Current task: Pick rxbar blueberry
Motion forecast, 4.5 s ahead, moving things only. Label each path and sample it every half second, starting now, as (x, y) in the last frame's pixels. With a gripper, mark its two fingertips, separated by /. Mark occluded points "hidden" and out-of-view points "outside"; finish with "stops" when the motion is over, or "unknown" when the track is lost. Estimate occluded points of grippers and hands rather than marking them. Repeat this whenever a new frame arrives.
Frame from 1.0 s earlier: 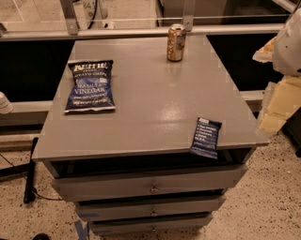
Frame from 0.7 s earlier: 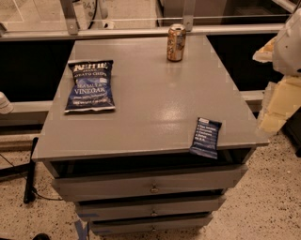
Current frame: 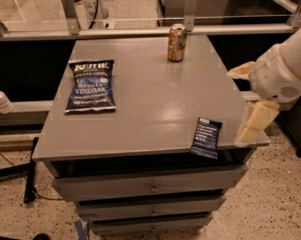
blue RXBAR blueberry bar: (206, 138) (206, 138) (206, 138) (206, 137) (205, 136) (205, 135) (207, 132) (210, 126) (212, 119) (210, 93)
robot gripper: (227, 74)/(240, 144) (217, 86)/(234, 154) (207, 97)/(229, 164) (200, 107)/(222, 167) (200, 114)/(213, 160) (201, 120)/(207, 154) (206, 122)/(210, 145) (213, 121)/(214, 134) (219, 108)/(217, 123) (216, 82)/(214, 95)

